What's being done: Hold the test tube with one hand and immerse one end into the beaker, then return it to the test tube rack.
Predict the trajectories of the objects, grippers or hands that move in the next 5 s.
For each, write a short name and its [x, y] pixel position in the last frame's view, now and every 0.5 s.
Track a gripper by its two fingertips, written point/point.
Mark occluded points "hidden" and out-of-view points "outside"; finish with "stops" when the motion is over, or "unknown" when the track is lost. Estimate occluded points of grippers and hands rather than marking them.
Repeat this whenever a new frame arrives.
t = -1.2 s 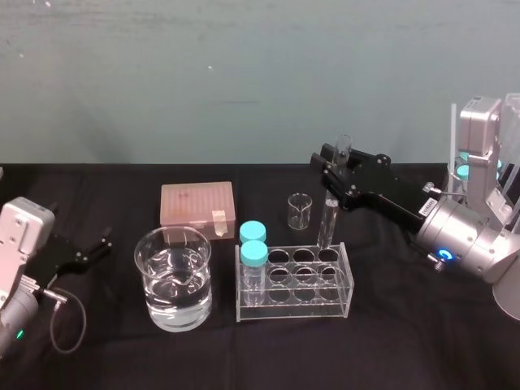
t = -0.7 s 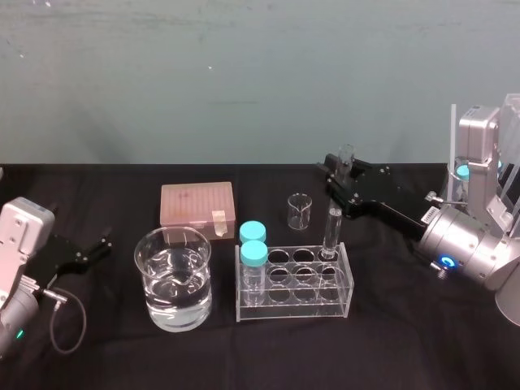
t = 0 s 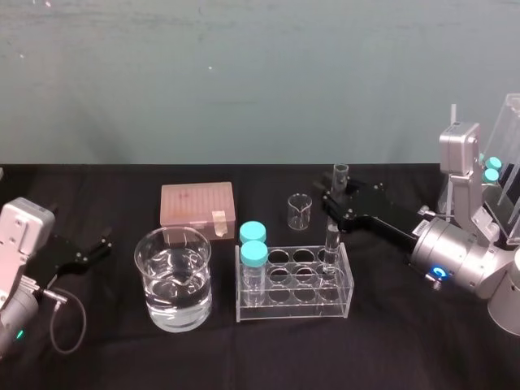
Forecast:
glass test tube: [335, 222] [332, 227] [329, 232] [328, 233] stops
robot's right gripper: [311, 183]/[319, 177] [308, 191]/[316, 185] [304, 198]/[312, 192] [302, 200]/[310, 194] [303, 200]/[310, 194] [296, 203]/[314, 189] [290, 209]/[321, 185] [293, 184]/[326, 158] [352, 127]/[394, 109] [377, 178]/[419, 166] [371, 204]/[412, 193]

